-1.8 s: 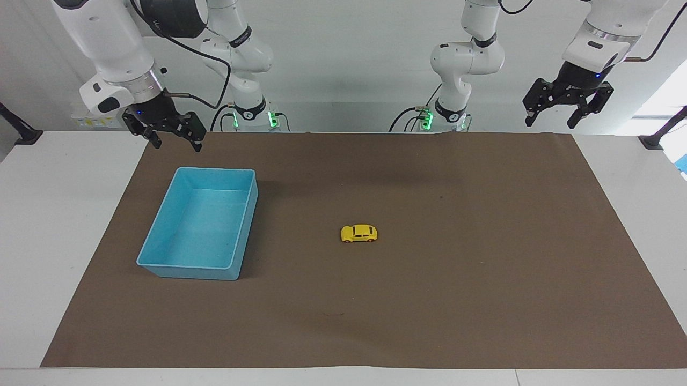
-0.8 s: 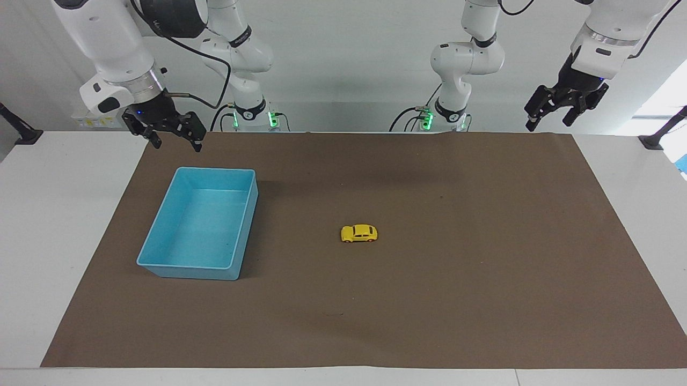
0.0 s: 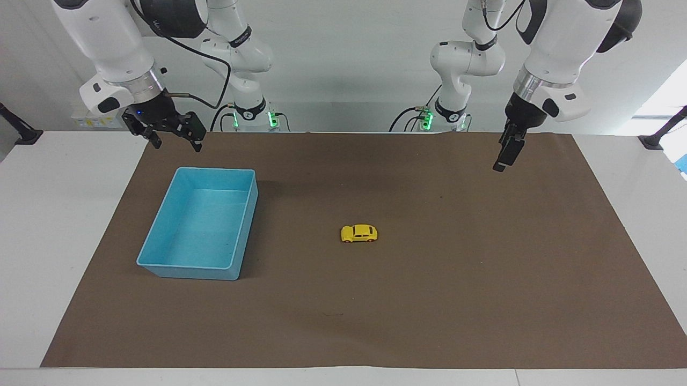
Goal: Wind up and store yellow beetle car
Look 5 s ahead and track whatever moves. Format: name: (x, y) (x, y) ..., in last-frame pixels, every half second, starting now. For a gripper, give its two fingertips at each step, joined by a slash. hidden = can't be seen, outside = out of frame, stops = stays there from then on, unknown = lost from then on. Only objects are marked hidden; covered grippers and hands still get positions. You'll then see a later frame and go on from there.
robot's left gripper: (500, 169)/(504, 145) (491, 191)/(486, 164) (470, 213)/(462, 184) (448, 231)/(439, 201) (437, 242)/(426, 212) (437, 246)/(422, 217) (410, 244)/(395, 217) (369, 241)/(361, 215) (363, 241)/(355, 216) (361, 239)/(356, 223) (363, 236)/(360, 225)

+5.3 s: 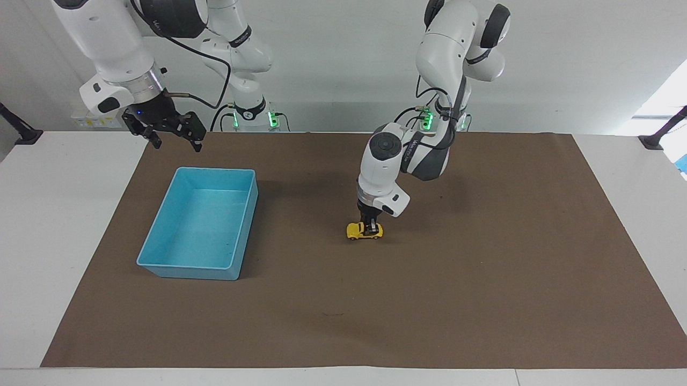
yellow beetle toy car: (365, 231) (391, 232) (401, 232) (403, 232) (338, 237) (267, 242) stops
robot's left gripper: (373, 236)/(371, 225) (398, 237)/(394, 226) (406, 237)/(401, 226) (424, 239)/(412, 214) (430, 232)/(421, 205) (448, 222)/(449, 196) (469, 208)/(490, 192) (498, 196)/(528, 187) (527, 178)/(560, 175) (547, 141)/(586, 141) (535, 126)/(575, 127)

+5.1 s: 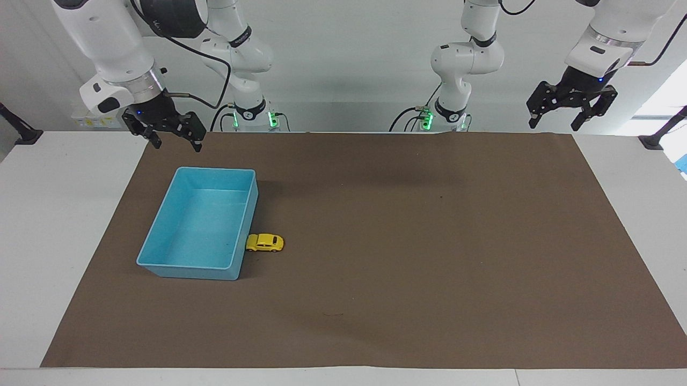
robot's right gripper: (159, 146)/(197, 149) (158, 145)/(195, 149) (150, 145)/(187, 150) (158, 142)/(189, 154) (173, 146)/(196, 165) (192, 149)/(205, 174) (208, 157)/(216, 184) (220, 170)/(223, 198) (233, 182)/(234, 210) (241, 190)/(241, 218) (248, 200)/(247, 228)

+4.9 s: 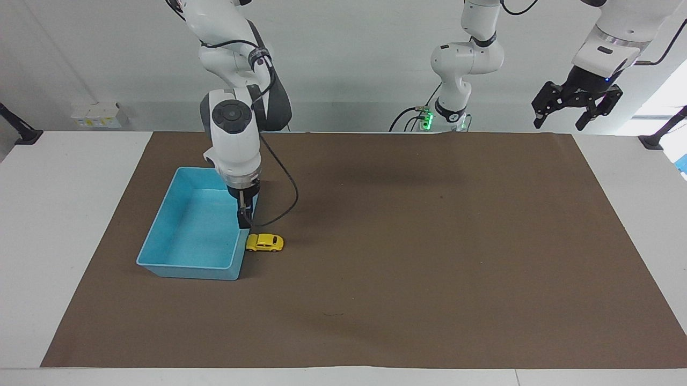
yellow beetle toy car: (265, 242) (265, 242) (265, 242) (265, 242) (266, 241) (269, 236) (270, 227) (263, 220) (234, 211) (213, 210) (173, 212)
robot's right gripper: (248, 198)/(246, 225) (259, 212)/(257, 239) (267, 222)/(266, 248) (267, 225)/(267, 251) (266, 235)/(266, 248) (275, 231)/(276, 243) (272, 222)/(273, 235) (252, 210)/(256, 223) (233, 204)/(242, 216) (204, 203)/(215, 212) (173, 204)/(188, 210)

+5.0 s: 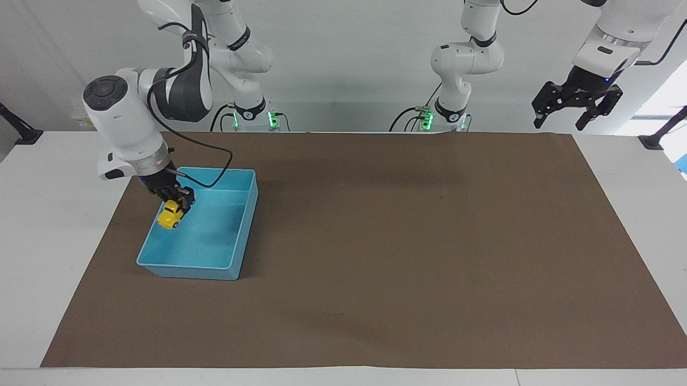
yellow beetle toy car: (173, 212) (164, 211) (167, 212) (171, 214) (198, 222) (204, 221) (210, 222) (213, 224) (216, 225) stops
robot's right gripper: (174, 204)/(188, 210) (159, 202)/(175, 206) (163, 205)/(179, 208) (181, 215)/(197, 216) (192, 219)/(208, 219) (198, 218)/(214, 217) (204, 219)/(219, 218) (207, 221)/(222, 220) (208, 222)/(227, 221) (197, 219)/(227, 217) (186, 212)/(218, 209)

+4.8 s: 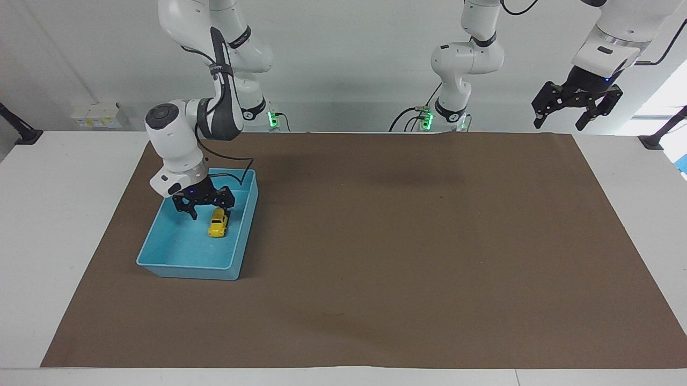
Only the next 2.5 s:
robot's right gripper: (191, 215)/(222, 212) (175, 205)/(209, 203) (160, 171)/(195, 173) (161, 151)/(198, 153) (155, 143)/(194, 145) (156, 145)/(194, 147)

